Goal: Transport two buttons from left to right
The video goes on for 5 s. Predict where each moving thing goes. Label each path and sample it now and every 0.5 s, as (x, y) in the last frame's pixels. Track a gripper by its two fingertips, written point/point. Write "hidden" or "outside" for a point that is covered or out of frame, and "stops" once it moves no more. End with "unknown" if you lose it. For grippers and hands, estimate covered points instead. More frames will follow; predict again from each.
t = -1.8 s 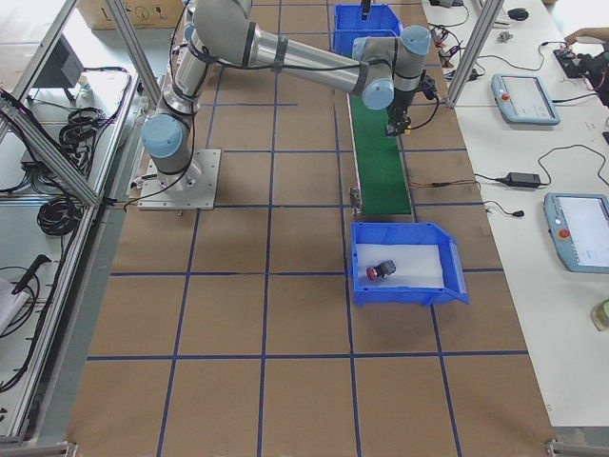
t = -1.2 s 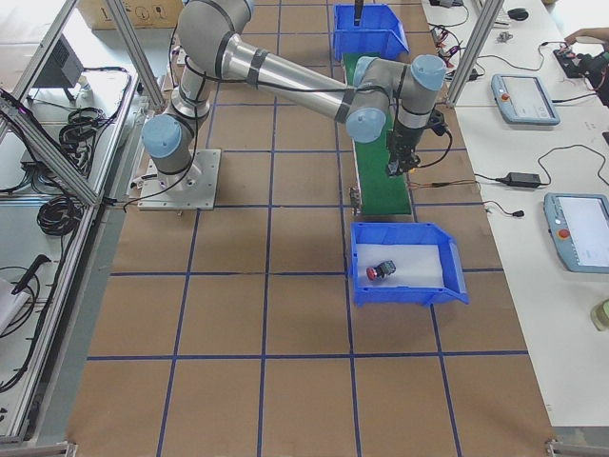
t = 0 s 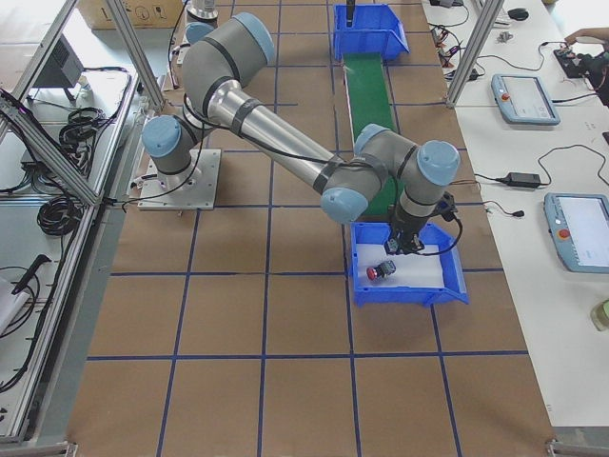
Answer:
yellow-capped push button: (400, 247) (413, 254) (425, 260) (426, 264) (427, 267) stops
robot's left gripper: (349, 15)/(348, 26) (345, 19)/(344, 31) (341, 21)/(340, 32) (340, 21)/(338, 32) (338, 21)/(337, 32) (339, 18)/(339, 29) (339, 16)/(339, 27) stops
robot's right gripper: (393, 240)/(399, 252) (407, 248)/(414, 260) (417, 255)/(425, 266) (420, 261)/(427, 271) (419, 261)/(426, 272) (418, 260)/(427, 273) (420, 258)/(429, 271) (429, 228)/(440, 240) (433, 167)/(445, 178) (414, 112)/(425, 124) (387, 84)/(395, 99)

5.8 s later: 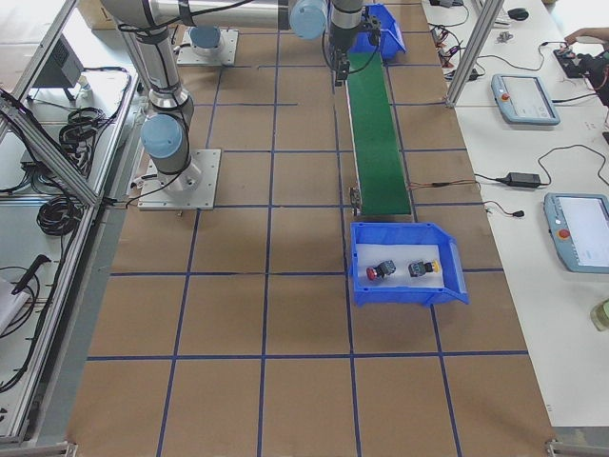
robot's left gripper: (333, 16)/(336, 27) (335, 16)/(337, 26) (334, 18)/(336, 29) (332, 20)/(334, 31) (331, 21)/(332, 32) (330, 22)/(331, 33) (328, 23)/(330, 34) (335, 13)/(337, 24) outside outside outside
robot's right gripper: (334, 68)/(338, 85) (324, 64)/(327, 80) (322, 64)/(325, 80) (321, 66)/(323, 83) stops

